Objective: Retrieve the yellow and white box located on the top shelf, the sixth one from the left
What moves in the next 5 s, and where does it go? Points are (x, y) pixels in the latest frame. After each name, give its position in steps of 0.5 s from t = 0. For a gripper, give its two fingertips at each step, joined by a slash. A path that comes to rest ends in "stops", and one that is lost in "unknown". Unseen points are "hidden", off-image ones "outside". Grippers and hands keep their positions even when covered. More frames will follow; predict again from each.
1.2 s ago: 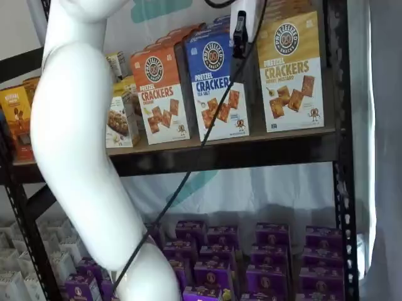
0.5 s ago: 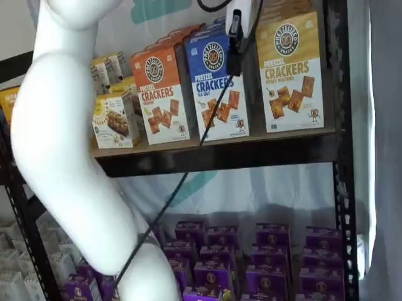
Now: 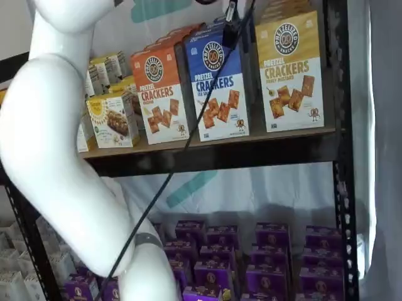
yellow and white pretzel crackers box: (290, 73) (290, 73) (290, 73) (290, 73) (290, 73) (290, 74) (290, 74) (290, 75) (289, 75) (287, 74) (282, 75)
gripper: (230, 44)/(241, 12) (250, 39)/(258, 6) (264, 39)/(268, 9) (265, 40)/(269, 12) (266, 42)/(268, 18) (270, 42)/(272, 23) (272, 47)/(274, 28) (271, 49)/(274, 31) (271, 48)/(273, 32) (269, 45)/(271, 29) (266, 43)/(268, 28)

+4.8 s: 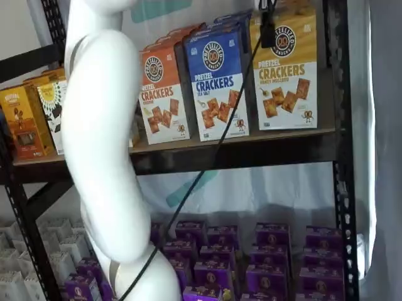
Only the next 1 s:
yellow and white pretzel crackers box: (285, 72) (277, 80) (263, 94)
gripper: (268, 42)/(270, 27) (258, 46)/(261, 31) (244, 59)/(248, 45)

